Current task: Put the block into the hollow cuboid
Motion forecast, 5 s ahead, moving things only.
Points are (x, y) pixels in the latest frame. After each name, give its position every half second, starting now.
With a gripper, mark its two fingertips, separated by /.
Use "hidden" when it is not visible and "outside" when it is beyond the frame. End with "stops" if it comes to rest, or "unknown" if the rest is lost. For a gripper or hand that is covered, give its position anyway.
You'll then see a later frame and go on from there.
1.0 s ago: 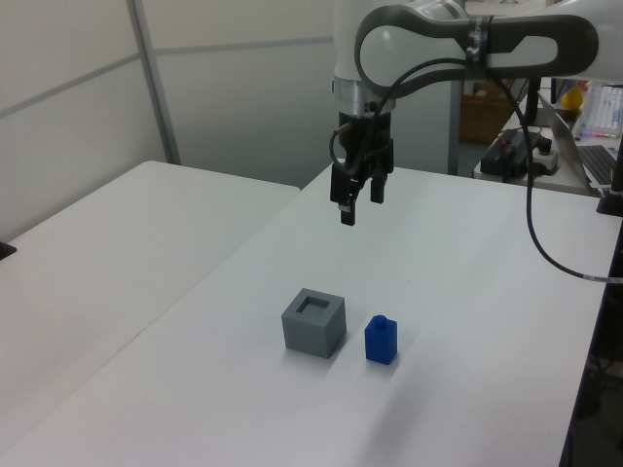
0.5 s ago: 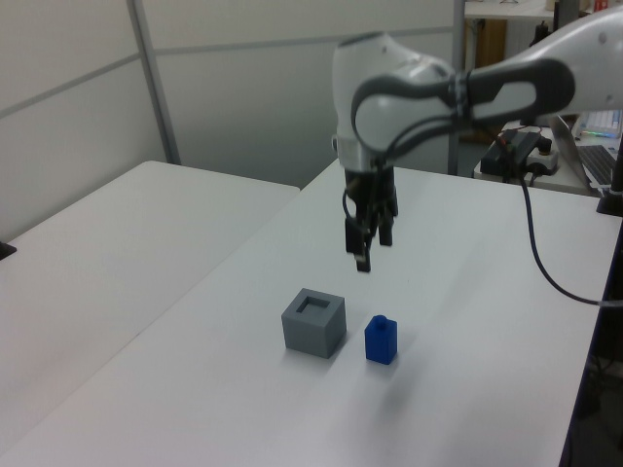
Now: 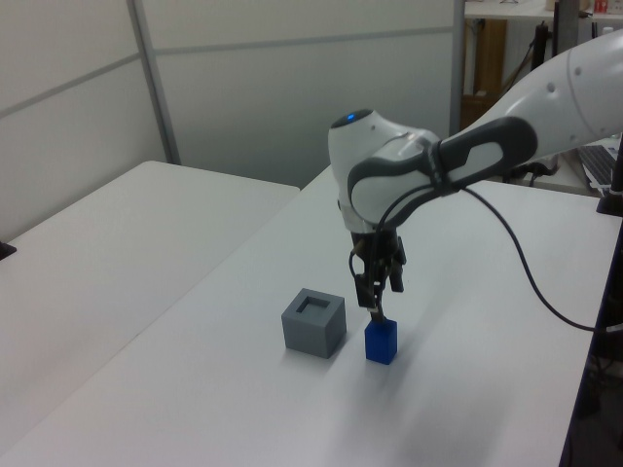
blue block: (381, 340) (384, 335) (381, 334) (357, 282) (318, 279) (312, 282) (314, 291) (314, 292) (319, 295) stops
gripper: (398, 292)/(379, 319) (403, 316)/(386, 341) (393, 324)/(382, 340) (369, 272)/(359, 288) (331, 267)/(320, 282) (325, 271)/(314, 287) (326, 280)/(316, 295) (326, 282)/(314, 297) (329, 285)/(317, 299) stops

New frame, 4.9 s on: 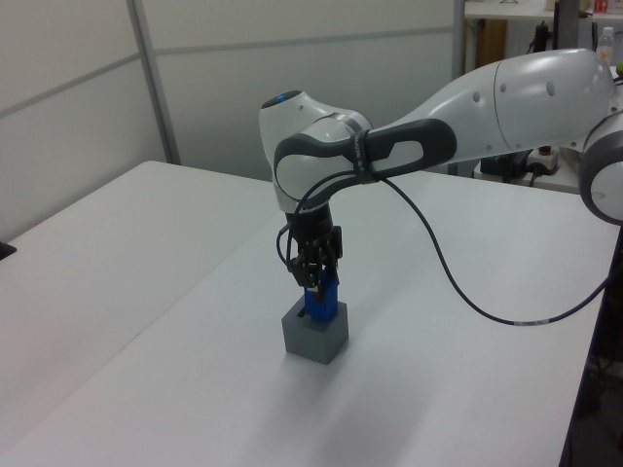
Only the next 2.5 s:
gripper: (334, 286)/(321, 300) (325, 286)/(312, 300) (325, 287)/(312, 301) (328, 289)/(315, 303) (330, 265)/(305, 291) (353, 199)/(327, 222)

